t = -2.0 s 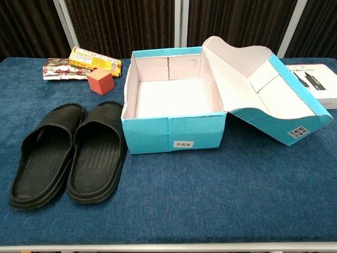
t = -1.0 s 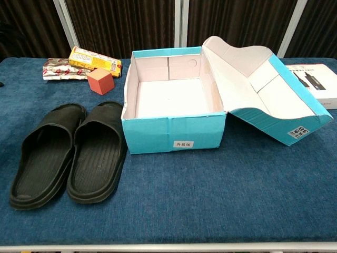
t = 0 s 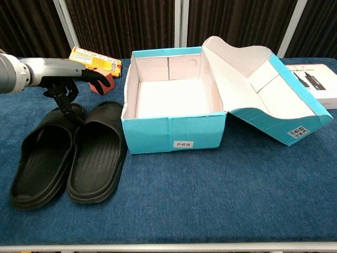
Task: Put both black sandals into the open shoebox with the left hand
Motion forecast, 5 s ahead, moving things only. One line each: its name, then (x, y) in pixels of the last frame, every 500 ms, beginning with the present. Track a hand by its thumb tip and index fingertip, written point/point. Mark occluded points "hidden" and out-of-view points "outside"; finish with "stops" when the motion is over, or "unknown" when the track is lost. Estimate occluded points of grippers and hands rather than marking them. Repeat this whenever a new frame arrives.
black sandal: (98, 152) (96, 150) (91, 143) (79, 118) (63, 82) (75, 29) (134, 14) (177, 36) (187, 60) (187, 77) (184, 85)
left robot hand: (85, 125)/(103, 94) (88, 130)/(99, 100) (86, 123)/(97, 103) (72, 98)/(85, 76) (48, 58)/(61, 37) (61, 19)/(70, 8) (126, 10)/(131, 0) (170, 29)/(169, 13) (177, 53)/(173, 35) (176, 72)/(174, 53) (174, 86)/(175, 61)

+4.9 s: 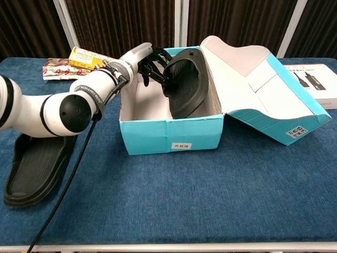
black sandal: (186, 84) (175, 90) (175, 91) (181, 91) stops
black sandal: (41, 155) (41, 155) (41, 155) (41, 155) (41, 155) (41, 155) (41, 155) (41, 155) (41, 154) (41, 145) (36, 93)
left robot hand: (177, 86)/(175, 63) (163, 88)/(173, 55) (167, 93)/(180, 54) (174, 95)/(181, 57) (171, 95)/(176, 48) (154, 74)/(162, 23) (62, 72)/(76, 23) (34, 114)/(58, 71) (35, 139)/(60, 103) (38, 126)/(51, 98) (25, 71)/(36, 47)

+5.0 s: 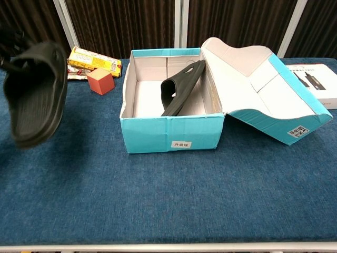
black sandal: (180, 91) (180, 91) (180, 91) (180, 90) (182, 89) (181, 90) (181, 90) (181, 90) (181, 90) (171, 88) (155, 87)
black sandal: (36, 93) (114, 48) (160, 55) (159, 72) (148, 82) (148, 83) (148, 83) (148, 83) (148, 84) (136, 85) (119, 85)
turquoise shoebox with hinged lid: (216, 98) (216, 98) (216, 98) (216, 97) (215, 96) (215, 97) (215, 97) (215, 97) (215, 97) (203, 95) (182, 94)
left robot hand: (25, 71)/(36, 47) (108, 28)/(112, 8) (154, 38)/(151, 20) (151, 56)/(149, 38) (143, 74)/(142, 52) (141, 80)/(143, 48) (128, 70)/(133, 28) (136, 56)/(148, 21) (170, 69)/(174, 51) (152, 76)/(155, 58) (135, 75)/(136, 58)

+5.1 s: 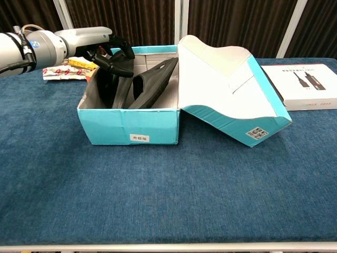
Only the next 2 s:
turquoise shoebox with hinged lid: (177, 94) (171, 92) (172, 94) (175, 95) (175, 95)
left robot hand: (132, 74)/(133, 58) (116, 84)/(120, 63) (118, 88)/(122, 67) (101, 54)/(104, 26) outside

